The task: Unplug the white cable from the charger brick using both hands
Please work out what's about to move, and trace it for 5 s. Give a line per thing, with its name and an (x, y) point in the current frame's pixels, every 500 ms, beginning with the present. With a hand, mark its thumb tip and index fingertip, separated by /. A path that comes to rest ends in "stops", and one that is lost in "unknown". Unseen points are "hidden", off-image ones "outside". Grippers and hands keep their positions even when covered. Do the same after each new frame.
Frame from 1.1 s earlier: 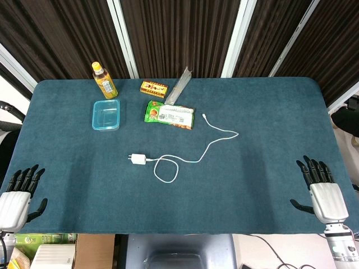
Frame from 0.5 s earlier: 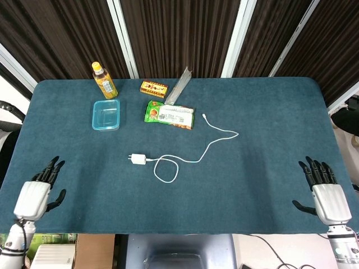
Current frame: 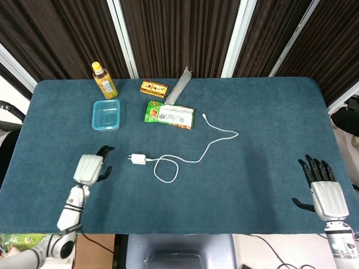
white charger brick: (138, 159) (138, 159) (138, 159) (139, 160) (142, 161) (147, 164) (151, 164) stops
white cable: (192, 152) (192, 152) (192, 152) (193, 152) (194, 153) (197, 153) (199, 151) stops
left robot hand: (111, 166)/(114, 148) (129, 166)/(133, 149) (135, 166)/(138, 151) (140, 165)/(143, 152) (143, 166)/(145, 153) (149, 169)/(150, 155) (152, 169)/(153, 155) stops
right robot hand: (292, 199)/(298, 160) (293, 198)/(300, 159) (294, 198)/(301, 159) (293, 198)/(300, 159) (269, 192)/(272, 155) (215, 177)/(212, 149) (174, 167)/(172, 154) (166, 167)/(165, 157) (163, 167)/(163, 159) (162, 166)/(161, 160) (161, 165)/(161, 159)

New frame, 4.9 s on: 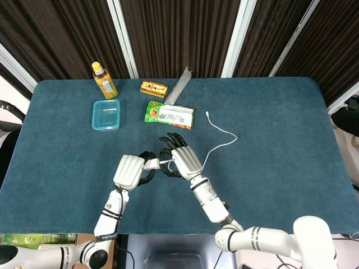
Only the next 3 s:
white charger brick: (151, 164) (150, 164) (149, 162) (136, 159) (126, 163) (130, 165) (130, 165)
white cable: (200, 151) (200, 151) (201, 152) (203, 152) (207, 153) (203, 151) (203, 151)
left robot hand: (153, 170)/(154, 156) (153, 169)/(154, 155) (150, 168)/(151, 154) (137, 164)/(137, 151) (127, 167)/(128, 155) (122, 166)/(127, 153) (107, 162)/(112, 142)
right robot hand: (161, 165)/(161, 159) (160, 164)/(160, 158) (168, 162)/(168, 155) (187, 158)/(187, 153) (203, 161)/(201, 151) (208, 163)/(203, 134) (232, 171)/(227, 134)

